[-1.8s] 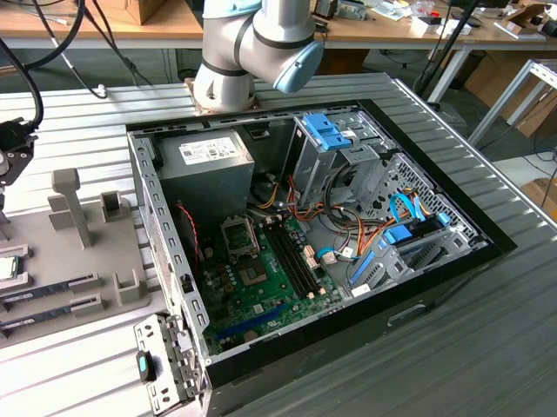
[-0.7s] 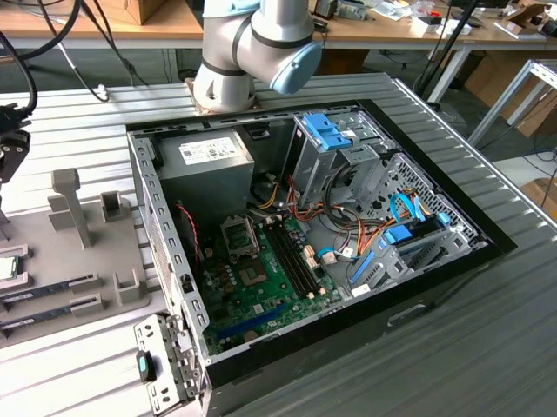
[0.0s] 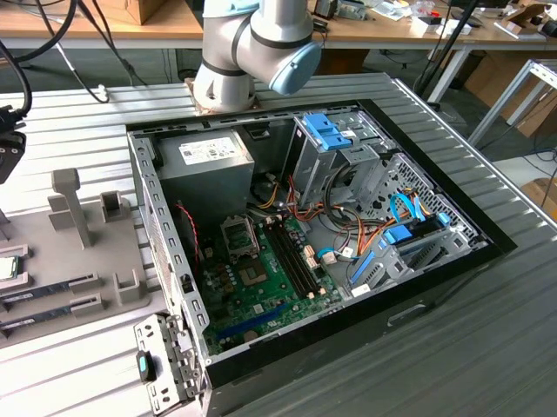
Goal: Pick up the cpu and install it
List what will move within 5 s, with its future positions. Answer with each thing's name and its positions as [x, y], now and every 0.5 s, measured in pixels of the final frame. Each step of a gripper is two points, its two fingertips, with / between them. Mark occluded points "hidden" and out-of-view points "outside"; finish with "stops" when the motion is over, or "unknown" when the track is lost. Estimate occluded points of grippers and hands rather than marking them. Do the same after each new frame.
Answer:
gripper: outside outside outside outside [9, 206]/outside stops

